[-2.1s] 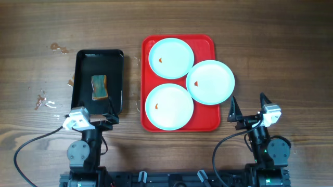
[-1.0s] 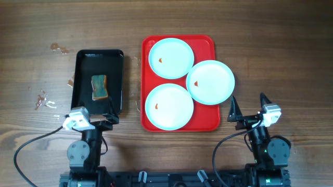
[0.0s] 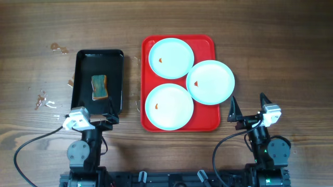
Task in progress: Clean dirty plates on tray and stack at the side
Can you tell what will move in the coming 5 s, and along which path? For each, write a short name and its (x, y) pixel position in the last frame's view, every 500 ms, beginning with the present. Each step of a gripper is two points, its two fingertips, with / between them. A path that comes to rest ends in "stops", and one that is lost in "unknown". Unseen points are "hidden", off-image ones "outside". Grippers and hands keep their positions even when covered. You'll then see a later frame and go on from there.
green and orange sponge: (99, 87) (99, 87) (99, 87) (99, 87) (99, 87) (99, 87) (101, 89) (103, 93) (104, 97) (104, 99) (105, 97)
robot's left gripper: (83, 101)/(109, 97) (83, 101)/(109, 97) (94, 96)/(119, 99) (90, 92)/(118, 93) (101, 88)/(126, 81) (79, 101)/(107, 90) (91, 93)/(105, 90) (103, 90)/(103, 90) (93, 86)/(108, 84) (103, 94)/(103, 94) (102, 90)/(106, 89)
robot's right gripper: (233, 97)/(260, 94) (233, 97)/(260, 94) (232, 97)/(256, 93) (233, 93)/(259, 89) (219, 79)/(240, 84) (223, 84)/(246, 89) (220, 89)/(239, 93) stops

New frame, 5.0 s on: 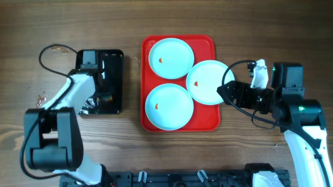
green and orange sponge: (105, 97) (113, 93) (140, 88) (165, 100) (169, 103) (164, 102) (147, 98) (127, 88) (115, 93) (105, 101) (97, 108)
light blue plate: (169, 106) (169, 106) (170, 106) (172, 106) (174, 106) (173, 104) (172, 105) (178, 107) (177, 98) (174, 88) (172, 79)
light blue plate: (210, 82) (210, 82) (211, 82) (212, 80) (213, 79) (213, 78) stops
robot's left gripper: (102, 90)/(106, 89) (105, 85)/(105, 85) (145, 92)/(145, 92) (161, 97)/(161, 97) (170, 106)/(170, 106) (160, 102)/(160, 102) (144, 94)/(144, 94) (133, 85)/(133, 85) (90, 95)/(90, 95) (80, 106)/(103, 94) (80, 106)/(103, 94)
robot's right gripper: (218, 90)/(236, 93) (200, 109)/(209, 108) (190, 107)/(195, 107) (195, 103)/(196, 103) (196, 103)/(196, 103) (196, 103)/(196, 103) (195, 105)/(195, 105) (201, 108)/(201, 108) (211, 98)/(211, 98) (200, 94)/(200, 94) (194, 78)/(195, 77)

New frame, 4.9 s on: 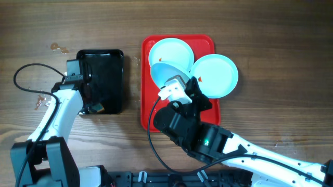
light blue plate: (172, 79) (175, 78) (180, 78) (189, 78) (241, 61) (257, 68) (261, 69) stops
light blue plate: (214, 76) (214, 76) (214, 76) (214, 76) (214, 76) (214, 76) (214, 76) (213, 78) (203, 91) (173, 105) (171, 105)
robot's right gripper: (194, 78)/(194, 78) (195, 77)/(195, 77) (196, 79)/(196, 79) (207, 79)/(208, 79) (277, 74)/(277, 74) (282, 73)/(289, 84) (238, 70)/(246, 74) (237, 76)/(238, 76) (229, 93)/(229, 93) (203, 92)/(207, 93) (190, 102)/(196, 100)

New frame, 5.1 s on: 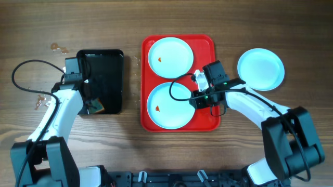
green and orange sponge: (96, 106) (110, 103) (109, 103) (110, 101) (109, 100) (108, 98) (107, 98) (104, 94) (138, 76) (170, 89) (174, 94)
light blue plate: (171, 105) (181, 101) (184, 101) (184, 101) (184, 101) (184, 101) (184, 101) (184, 101) (178, 98) stops
robot's left gripper: (80, 98)/(103, 87) (107, 100)/(125, 88) (96, 103)/(109, 93) (106, 99)/(106, 99) (100, 92)/(108, 89) (106, 90)/(106, 90) (103, 93)/(109, 91) (103, 87)/(103, 87) (137, 78)/(137, 78) (169, 87)/(170, 87) (176, 96)/(176, 96)
robot's right gripper: (191, 102)/(195, 101) (203, 107)/(203, 107) (204, 106)/(209, 107) (204, 106)/(208, 106) (204, 105)/(208, 106) (203, 105)/(208, 106) (203, 105)/(208, 106) (204, 105)/(208, 106) (201, 96)/(203, 96) stops

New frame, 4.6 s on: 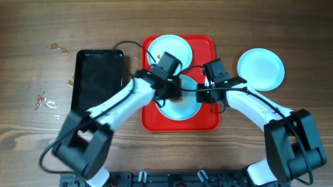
green and orange sponge: (176, 92) (173, 95) (166, 92) (155, 86) (142, 83) (122, 89) (101, 96) (102, 97) stops
light blue plate: (178, 98) (179, 98) (180, 98) (183, 99) (185, 98) (188, 90) (191, 82) (194, 75) (196, 74) (190, 79) (192, 73)
robot's left gripper: (175, 92)/(175, 92) (176, 96)/(176, 96) (158, 92)/(158, 92) (147, 88)/(147, 88) (134, 80)/(135, 80) (93, 86)/(93, 86) (99, 92)/(99, 92) (99, 92)/(99, 92) (88, 97)/(110, 86) stops
robot's right gripper: (202, 96)/(202, 96) (202, 97)/(203, 98) (201, 99)/(201, 99) (202, 101)/(203, 101) (212, 97)/(212, 97) (224, 86)/(224, 86) (208, 82)/(208, 82) (208, 76)/(208, 75) (207, 76)/(207, 76) (204, 78)/(204, 78) (209, 68)/(209, 68)

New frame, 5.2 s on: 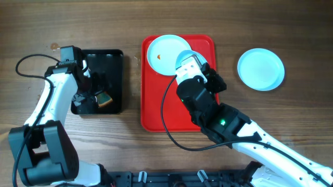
light blue plate: (193, 68) (194, 68) (255, 57) (256, 64) (257, 68) stops
light blue plate: (170, 55) (170, 55) (170, 55) (170, 55) (171, 58) (177, 75) (182, 87) (183, 91) stops
robot's left gripper: (88, 97)/(110, 86) (88, 97)/(110, 86) (88, 97)/(110, 86) (88, 97)/(110, 86) (88, 97)/(110, 86) (88, 97)/(110, 86) (88, 97)/(110, 86) (91, 94)/(112, 82) (100, 91)/(100, 91) (106, 89)/(114, 85) (107, 98)/(107, 98)
robot's right gripper: (206, 65)/(206, 64) (209, 64)/(210, 64) (284, 58)/(284, 59) (263, 57)/(274, 63) (190, 59)/(199, 56) (194, 68)/(195, 68) (199, 86)/(207, 88) (201, 87)/(210, 86) stops

